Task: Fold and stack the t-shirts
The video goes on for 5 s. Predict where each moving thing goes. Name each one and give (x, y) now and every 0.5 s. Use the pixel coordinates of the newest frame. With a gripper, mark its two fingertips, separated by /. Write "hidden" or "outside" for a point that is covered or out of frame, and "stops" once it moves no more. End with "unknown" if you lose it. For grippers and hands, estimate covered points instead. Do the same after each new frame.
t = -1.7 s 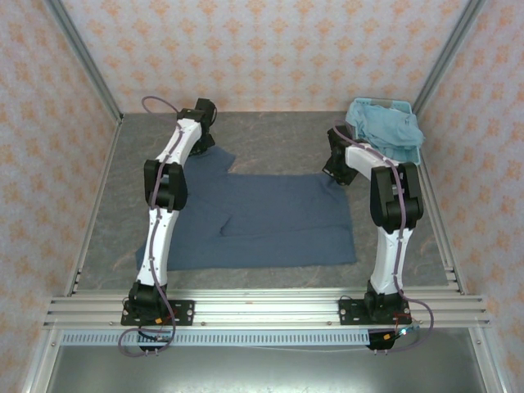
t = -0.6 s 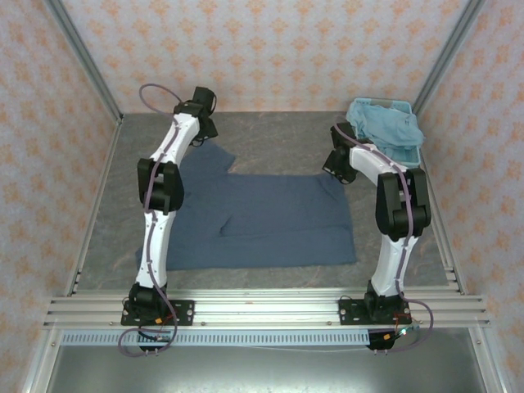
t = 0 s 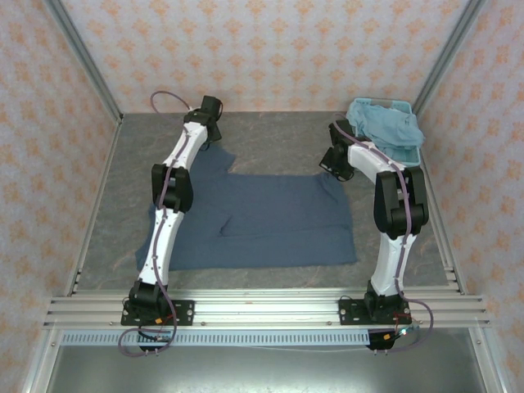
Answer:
dark blue t-shirt: (248, 214) (248, 215) (248, 215) (248, 216) (248, 221) (248, 230) (247, 234) stops
robot's left gripper: (194, 142)/(209, 136) (204, 145)/(207, 144) (200, 153)/(200, 153) (189, 154)/(189, 154) (172, 178)/(172, 178) (163, 210)/(163, 210) (159, 233)/(159, 233) (156, 236)/(156, 236) (159, 242)/(159, 242) (159, 248)/(159, 248) (157, 253)/(157, 253)
robot's right gripper: (332, 170)/(332, 170) (332, 169)/(332, 169) (331, 169)/(331, 169) (333, 169)/(333, 169) (342, 175)/(342, 175) (347, 192)/(347, 192) (355, 202)/(355, 202) (355, 212)/(355, 212) (354, 218)/(354, 218) (353, 215)/(362, 219) (346, 216)/(351, 219)

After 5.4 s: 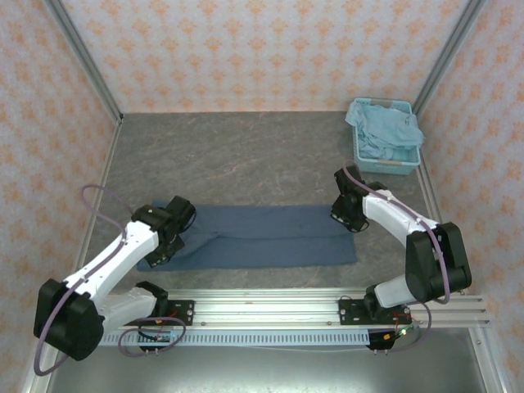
dark blue t-shirt: (247, 237) (247, 237) (247, 237) (247, 237) (247, 237) (249, 232) (257, 214) (265, 209) (272, 204) (277, 199) (277, 194)
robot's left gripper: (160, 254)/(160, 254) (153, 254)/(153, 254) (151, 248)/(151, 248) (140, 247)/(153, 239) (161, 240)/(171, 231) (172, 243)/(179, 237) (189, 184)/(199, 177) (180, 173)/(186, 165) (196, 187)/(200, 181) (239, 144)/(244, 137) (234, 139)/(247, 127)
robot's right gripper: (340, 219)/(345, 221) (340, 219)/(344, 221) (340, 219)/(344, 221) (341, 219)/(345, 221) (337, 217)/(341, 219) (329, 215)/(332, 217) (333, 229)/(336, 232) (325, 212)/(329, 215) (320, 216)/(323, 217) (309, 230)/(312, 232) (315, 227)/(323, 233)

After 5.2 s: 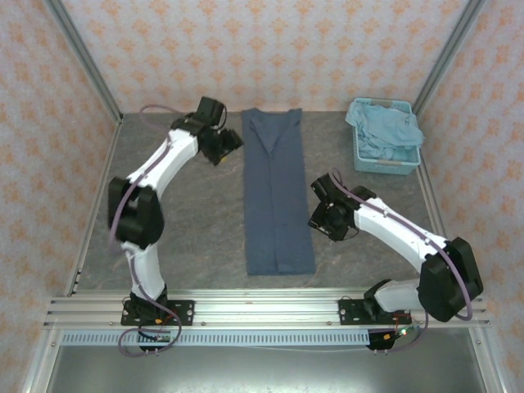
dark blue t-shirt: (277, 192) (277, 192) (275, 194) (274, 195) (272, 196) (271, 180) (270, 169) (270, 166) stops
robot's left gripper: (226, 157)/(239, 148) (232, 270)/(249, 263) (247, 272)/(253, 269) (252, 269)/(252, 269) (248, 274)/(248, 274) (245, 240)/(245, 240) (244, 195)/(244, 195) (247, 166)/(247, 166) (251, 162)/(251, 162) (233, 160)/(247, 151) (229, 217)/(243, 206)
robot's right gripper: (315, 226)/(326, 233) (305, 255)/(318, 262) (306, 263)/(317, 270) (307, 269)/(314, 272) (303, 271)/(303, 271) (302, 240)/(302, 240) (293, 193)/(293, 193) (292, 170)/(292, 170) (293, 168)/(293, 168) (298, 151)/(310, 159) (296, 201)/(308, 211)

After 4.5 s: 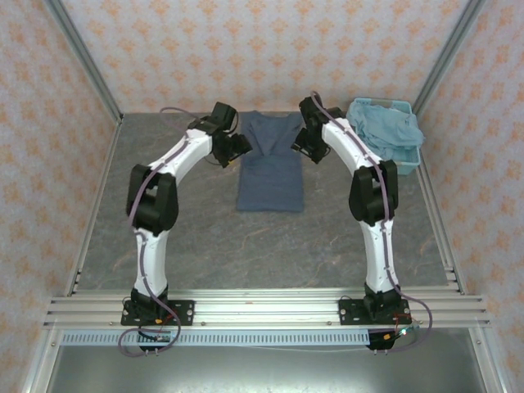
dark blue t-shirt: (270, 162) (270, 162) (270, 161) (270, 161) (268, 173) (265, 195) (264, 202) stops
robot's left gripper: (233, 160)/(247, 151) (229, 217)/(242, 206) (231, 216)/(241, 207) (244, 199)/(252, 191) (246, 202)/(246, 202) (240, 234)/(240, 234) (233, 238)/(233, 238) (234, 197)/(235, 196) (224, 174)/(237, 161) (237, 238)/(251, 219) (261, 237)/(266, 217)
robot's right gripper: (298, 151)/(310, 159) (296, 200)/(309, 210) (291, 205)/(300, 214) (294, 204)/(295, 205) (297, 204)/(297, 204) (298, 230)/(298, 230) (302, 228)/(302, 228) (300, 196)/(300, 196) (297, 153)/(307, 165) (309, 204)/(322, 216) (306, 204)/(318, 217)

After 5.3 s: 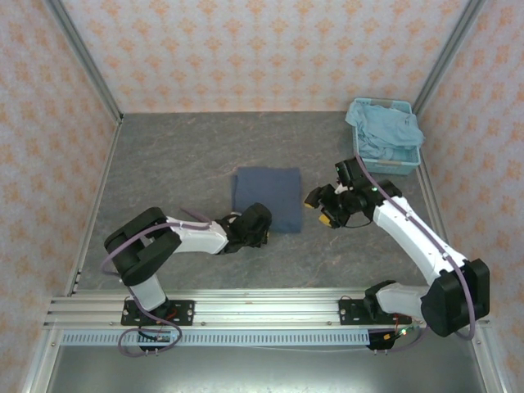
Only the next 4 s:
dark blue t-shirt: (267, 200) (237, 178) (194, 153) (168, 136) stops
robot's left gripper: (266, 229)/(268, 220) (230, 197)/(230, 194) (171, 173)/(171, 171) (167, 155)/(168, 150) (139, 148)/(152, 121) (126, 182)/(150, 159) (139, 217)/(169, 207) (148, 186)/(176, 179) (153, 186)/(182, 181)
robot's right gripper: (308, 205)/(320, 217) (311, 206)/(323, 218) (308, 198)/(319, 211) (303, 191)/(314, 203) (308, 151)/(324, 171) (334, 136)/(357, 156) (360, 189)/(389, 199) (364, 181)/(391, 191) (360, 179)/(387, 188)

